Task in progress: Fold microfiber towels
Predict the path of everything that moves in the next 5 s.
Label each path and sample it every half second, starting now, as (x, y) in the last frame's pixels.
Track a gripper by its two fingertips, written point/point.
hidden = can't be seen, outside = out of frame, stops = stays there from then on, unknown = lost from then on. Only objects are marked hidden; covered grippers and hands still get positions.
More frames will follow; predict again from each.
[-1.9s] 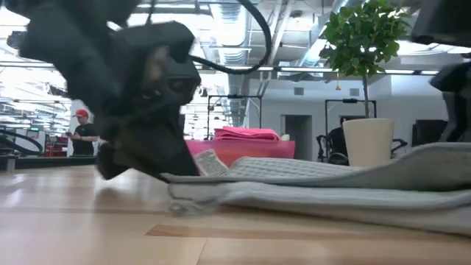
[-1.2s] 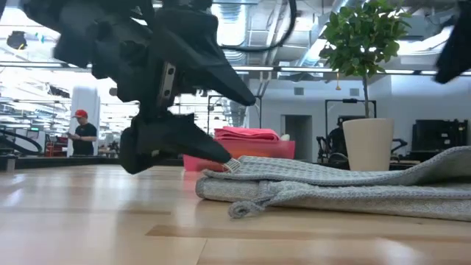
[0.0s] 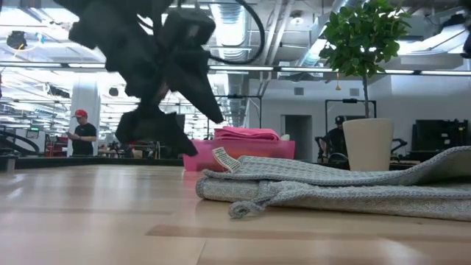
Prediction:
gray waffle towel: (346, 185) (346, 184) (344, 183) (310, 163) (280, 146) (262, 137) (244, 128) (233, 121) (245, 121) (244, 125) (245, 129)
robot's left gripper: (197, 154)/(220, 125) (222, 200)/(251, 162) (231, 192)/(250, 170) (248, 177)/(248, 177) (246, 107)/(246, 107) (226, 108)/(226, 108) (207, 87)/(207, 87) (212, 108)/(212, 108) (217, 105)/(217, 104) (214, 110)/(221, 100) (209, 112)/(218, 99)
robot's right gripper: outside (428, 180)/outside (394, 185)/(422, 202) (380, 184)/(382, 186) (312, 103)/(313, 103) (256, 72)/(257, 73) (234, 73)/(235, 73) (257, 107)/(258, 107) (276, 125)/(277, 125) (273, 124)/(282, 127) (263, 102)/(269, 102)

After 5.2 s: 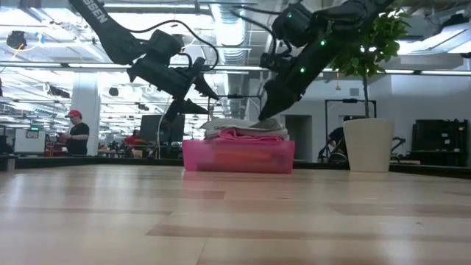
robot's left gripper: (209, 112)/(218, 99) (210, 112)/(218, 99) (211, 111)/(219, 97) (223, 91)/(229, 75) (229, 92)/(236, 76) (238, 119)/(243, 109) (234, 147)/(240, 140) (236, 94)/(238, 91) (236, 107)/(238, 104) (232, 96)/(236, 88) (235, 118)/(240, 114)
robot's right gripper: (260, 119)/(265, 116) (264, 130)/(267, 127) (265, 119)/(265, 119) (271, 123)/(272, 123) (265, 99)/(271, 98) (248, 123)/(255, 122) (253, 153)/(258, 152) (255, 101)/(260, 101) (251, 116)/(255, 116) (246, 110)/(250, 111) (246, 120)/(251, 121)

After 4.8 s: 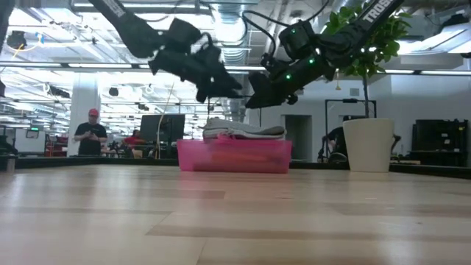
robot's left gripper: (237, 94)/(241, 88) (232, 147)/(237, 144) (237, 142)/(242, 138) (235, 130)/(242, 118) (213, 82)/(215, 69) (176, 63)/(169, 49) (147, 60)/(136, 45) (137, 64)/(121, 49) (136, 67)/(119, 49) (141, 105)/(137, 89) (121, 144)/(129, 134)
robot's right gripper: (245, 106)/(250, 107) (247, 149)/(252, 148) (249, 120)/(254, 120) (265, 78)/(269, 80) (285, 49)/(288, 52) (327, 48)/(327, 53) (340, 53)/(341, 58) (354, 69)/(354, 75) (356, 88)/(358, 92) stops

